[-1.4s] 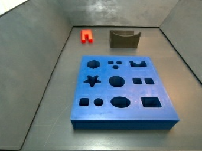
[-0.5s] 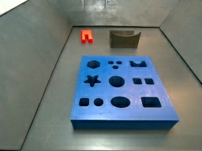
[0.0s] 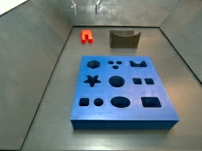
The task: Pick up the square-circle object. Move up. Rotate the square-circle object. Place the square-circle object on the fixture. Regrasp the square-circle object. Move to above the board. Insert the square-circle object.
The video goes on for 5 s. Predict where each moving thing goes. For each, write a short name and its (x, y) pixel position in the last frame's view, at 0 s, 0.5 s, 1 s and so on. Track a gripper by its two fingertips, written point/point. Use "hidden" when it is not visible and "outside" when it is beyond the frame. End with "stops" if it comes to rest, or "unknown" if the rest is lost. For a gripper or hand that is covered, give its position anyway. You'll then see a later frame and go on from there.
red two-pronged square-circle peg: (87, 36) (87, 36) (87, 36) (87, 36) (87, 36) (87, 36) (86, 36) (85, 36) (85, 37) (86, 32) (87, 25)
gripper: (96, 14)/(78, 15) (93, 20)/(76, 21) (96, 24)/(79, 25) (97, 28)/(81, 29) (97, 33)/(81, 33) (96, 33)/(80, 34) (93, 34)/(78, 34) (88, 34)/(81, 34) (89, 34)/(82, 34) (89, 30)/(82, 30) (92, 24)/(85, 24)

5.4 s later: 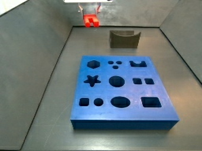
red two-pronged square-circle peg: (91, 20) (87, 20) (83, 20) (79, 20) (77, 18) (77, 17) (78, 15) (82, 14) (85, 14) (88, 13) (88, 16)
gripper: (95, 19)/(87, 19) (94, 20)/(87, 19) (93, 21)/(87, 19) (92, 21)/(88, 18) (91, 21)/(90, 18) (90, 21)/(91, 18) (88, 21)/(92, 18) (87, 21)/(93, 19) (87, 20)/(94, 19) (86, 20)/(94, 19) (86, 23)/(94, 23)

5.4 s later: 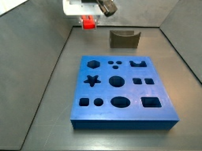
red two-pronged square-circle peg: (89, 22) (89, 30) (89, 33) stops
gripper: (86, 30)/(94, 30) (87, 36)/(94, 36) (83, 36)/(99, 35) (82, 26)/(99, 25) (81, 18)/(99, 17) (82, 22)/(98, 18) (84, 23)/(96, 17) (86, 24)/(93, 17) (90, 24)/(90, 16) (93, 23)/(87, 17) (96, 23)/(84, 17)

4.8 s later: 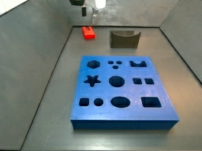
red two-pronged square-circle peg: (89, 33) (89, 33) (89, 33) (89, 33) (89, 33) (89, 33) (89, 33) (89, 25) (89, 18) (88, 8) (87, 0)
gripper: (95, 23)/(85, 17) (97, 22)/(83, 18) (98, 21)/(81, 19) (99, 20)/(81, 20) (98, 28)/(81, 28) (98, 36)/(82, 35) (94, 39)/(87, 38) (94, 30)/(87, 30) (94, 22)/(87, 22) (94, 10)/(86, 10) outside

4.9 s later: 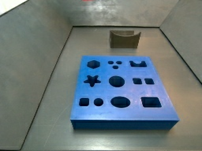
red two-pronged square-circle peg: (87, 0) hidden hidden hidden (116, 2) (122, 5) (122, 11) (122, 22) (122, 30) (122, 31) (122, 34)
gripper: (94, 0)/(85, 0) outside outside outside (126, 3)/(117, 4) (133, 4)/(123, 4) (133, 7)/(123, 7) (131, 22)/(122, 22) (131, 28)/(123, 27) (137, 28)/(118, 27) (141, 13)/(120, 12)

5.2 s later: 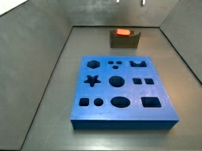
gripper: (142, 6)/(120, 5) (146, 0)/outside (145, 2)/outside (144, 2)/outside (143, 0)/outside outside outside (140, 0)/outside (135, 18)/(115, 17) (133, 30)/(115, 30) (128, 34)/(120, 34)

